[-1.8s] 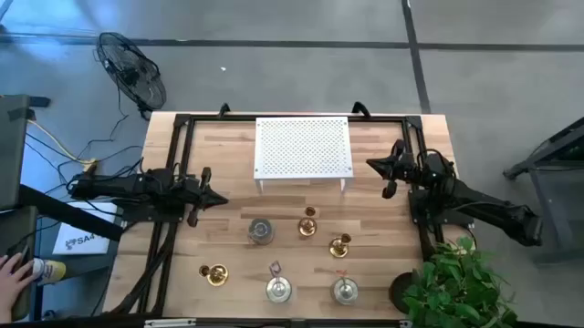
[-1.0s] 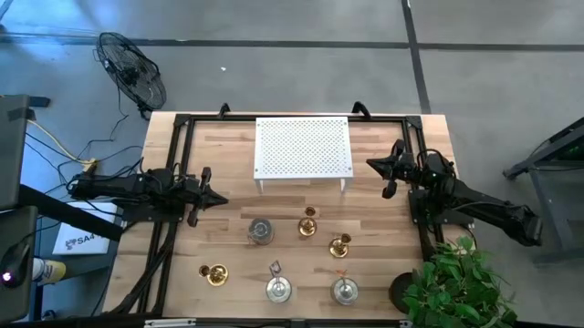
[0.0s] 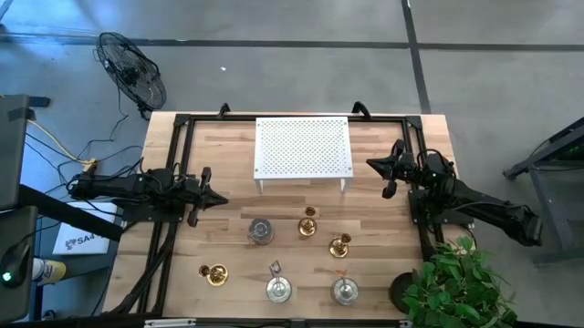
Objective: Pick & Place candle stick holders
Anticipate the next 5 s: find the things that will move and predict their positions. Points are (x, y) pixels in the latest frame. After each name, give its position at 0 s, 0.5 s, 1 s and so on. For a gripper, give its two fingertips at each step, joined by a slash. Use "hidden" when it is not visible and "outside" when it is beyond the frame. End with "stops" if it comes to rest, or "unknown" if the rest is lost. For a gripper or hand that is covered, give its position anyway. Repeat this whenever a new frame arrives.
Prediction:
robot's left gripper: (228, 203)/(228, 203) (228, 203)/(228, 203) (229, 202)/(229, 202) (229, 198)/(229, 198) (229, 197)/(229, 198) (230, 189)/(229, 197) (230, 180)/(230, 191) stops
robot's right gripper: (366, 161)/(366, 161) (366, 161)/(366, 161) (366, 160)/(366, 160) (366, 161)/(366, 161) (376, 173)/(373, 165) (378, 182)/(374, 168) (350, 190)/(347, 176) (338, 210)/(335, 196) (349, 234)/(345, 219) (348, 241)/(346, 227) (352, 246)/(349, 232)

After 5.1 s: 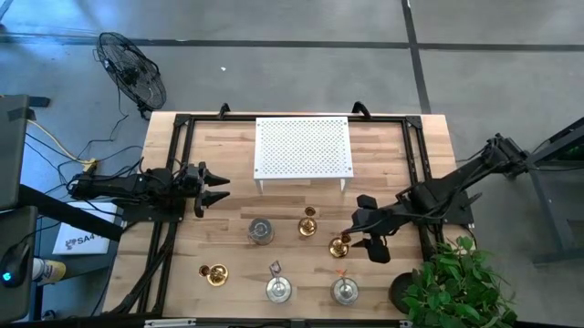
brass candlestick holder: (339, 246) (339, 246) (339, 246) (339, 246) (341, 246) (343, 243) (346, 223) (347, 203) (340, 183) (320, 185) (305, 188)
robot's left gripper: (230, 182)/(230, 194) (230, 182)/(230, 194) (230, 183)/(230, 194) (230, 183)/(230, 194) (230, 183)/(230, 194) (230, 182)/(230, 194) (230, 178)/(229, 190) (221, 175)/(217, 188) (232, 163)/(230, 180) (271, 166)/(270, 184) (289, 187)/(284, 204)
robot's right gripper: (352, 247)/(350, 233) (348, 246)/(346, 232) (346, 246)/(344, 232) (343, 248)/(341, 234) (343, 245)/(341, 236) (340, 240)/(340, 233) (345, 227)/(344, 220) (345, 207)/(345, 200) (342, 187)/(342, 179) (325, 190)/(323, 182) (306, 199)/(304, 191)

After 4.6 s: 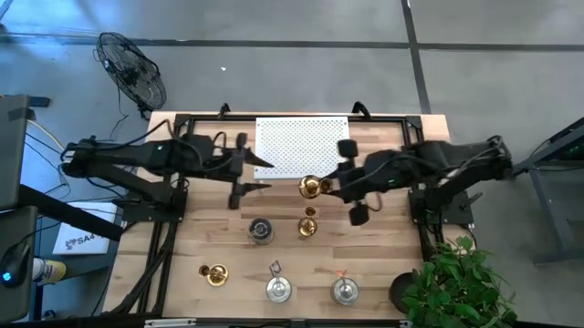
brass candlestick holder: (315, 187) (303, 188) (291, 189) (283, 191) (283, 193) (283, 189) (283, 182) (272, 138) (259, 91) (264, 112) (274, 117)
robot's left gripper: (277, 169)/(275, 187) (290, 187)/(285, 204) (292, 189)/(287, 206) (293, 188)/(289, 205) (292, 192)/(291, 193) (292, 189)/(292, 190) (292, 183)/(292, 183) (277, 126)/(277, 126) (264, 84)/(264, 84) (269, 107)/(269, 108) (279, 113)/(279, 113)
robot's right gripper: (319, 192)/(318, 184) (305, 200)/(303, 192) (297, 195)/(295, 187) (294, 196)/(292, 187) (292, 198)/(290, 189) (293, 196)/(291, 187) (297, 195)/(296, 176) (316, 196)/(316, 176) (320, 203)/(320, 183) (321, 204)/(321, 184) (317, 207)/(316, 187)

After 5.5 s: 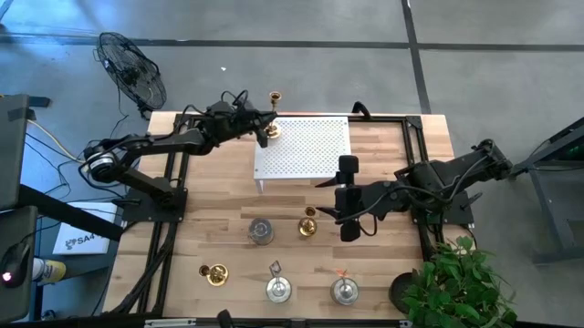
brass candlestick holder: (273, 117) (276, 121) (279, 128) stops
robot's left gripper: (277, 115)/(277, 115) (281, 121)/(281, 121) (283, 128)/(283, 129) (280, 126)/(281, 128) (276, 125)/(277, 127) (259, 122)/(261, 127) (254, 155)/(252, 167) (254, 189)/(250, 202) (242, 199)/(246, 213) (244, 210)/(250, 225) (247, 216)/(255, 229)

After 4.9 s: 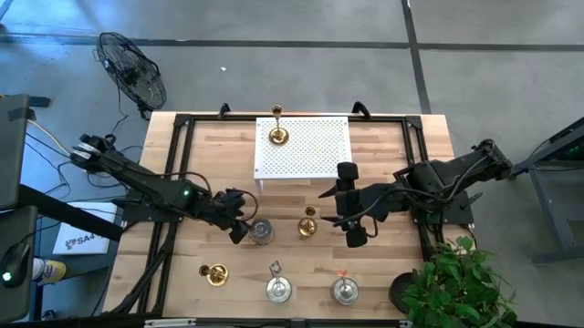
robot's left gripper: (245, 215)/(253, 228) (248, 217)/(255, 231) (249, 217)/(255, 232) (251, 217)/(257, 231) (251, 208)/(258, 229) (250, 209)/(257, 231) (257, 214)/(261, 239) (258, 213)/(261, 237) (256, 221)/(261, 243) (248, 216)/(260, 231) (247, 209)/(260, 227)
robot's right gripper: (321, 218)/(319, 199) (322, 218)/(319, 200) (323, 218)/(320, 200) (323, 218)/(320, 200) (324, 218)/(321, 200) (320, 224)/(317, 206) (320, 226)/(317, 208) (321, 228)/(317, 210) stops

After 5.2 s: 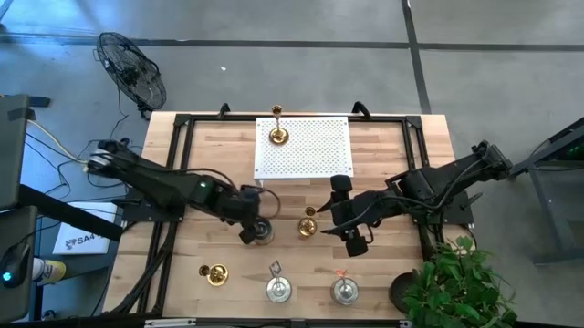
robot's left gripper: (246, 212)/(259, 232) (252, 219)/(262, 240) (255, 219)/(265, 241) (255, 219)/(265, 240) (254, 222)/(264, 244) (254, 222)/(264, 243) (254, 221)/(264, 242) (254, 219)/(264, 241) (255, 216)/(264, 238) stops
robot's right gripper: (322, 232)/(318, 214) (323, 234)/(319, 216) (323, 235)/(319, 217) (324, 236)/(319, 217) (324, 236)/(319, 218) (325, 239)/(320, 221) stops

